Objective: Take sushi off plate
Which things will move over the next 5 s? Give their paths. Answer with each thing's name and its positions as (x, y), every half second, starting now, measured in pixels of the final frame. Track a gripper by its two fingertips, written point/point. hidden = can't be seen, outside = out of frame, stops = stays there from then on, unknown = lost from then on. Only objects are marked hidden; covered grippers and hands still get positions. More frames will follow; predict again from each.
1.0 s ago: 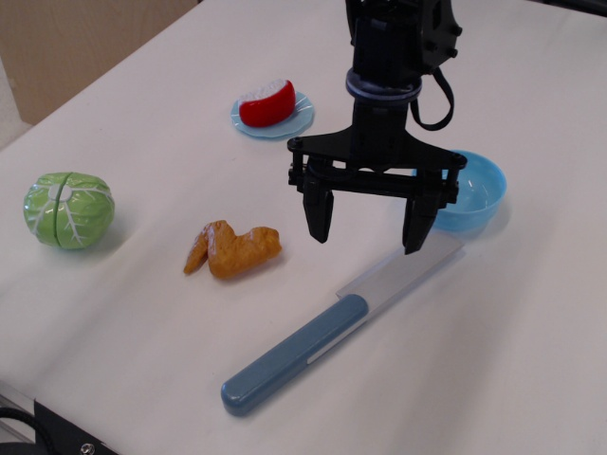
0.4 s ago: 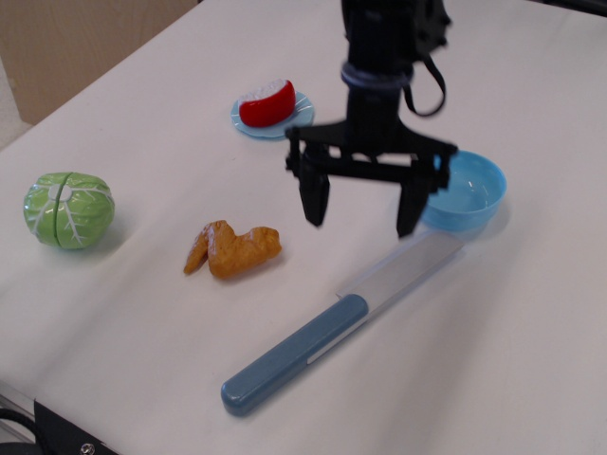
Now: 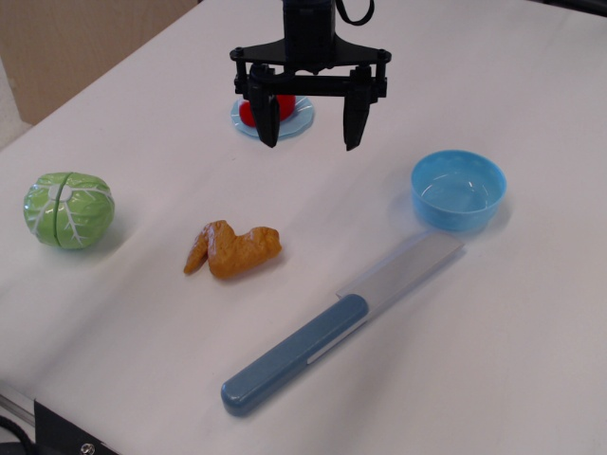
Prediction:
red and white sushi: (267, 103) (267, 103) (267, 103) (266, 103) (261, 104) (258, 114) (258, 131) (249, 151) (209, 178) (210, 190) (212, 193)
black robot gripper: (271, 147)/(350, 150) (263, 110)/(331, 124) (248, 80)/(307, 96) (250, 89)/(302, 105) (245, 92)/(287, 106) (243, 103)/(283, 118) (241, 119)/(284, 136) (232, 138)/(277, 155) (192, 167)/(237, 182) (184, 176)/(242, 194) (184, 163)/(249, 179)

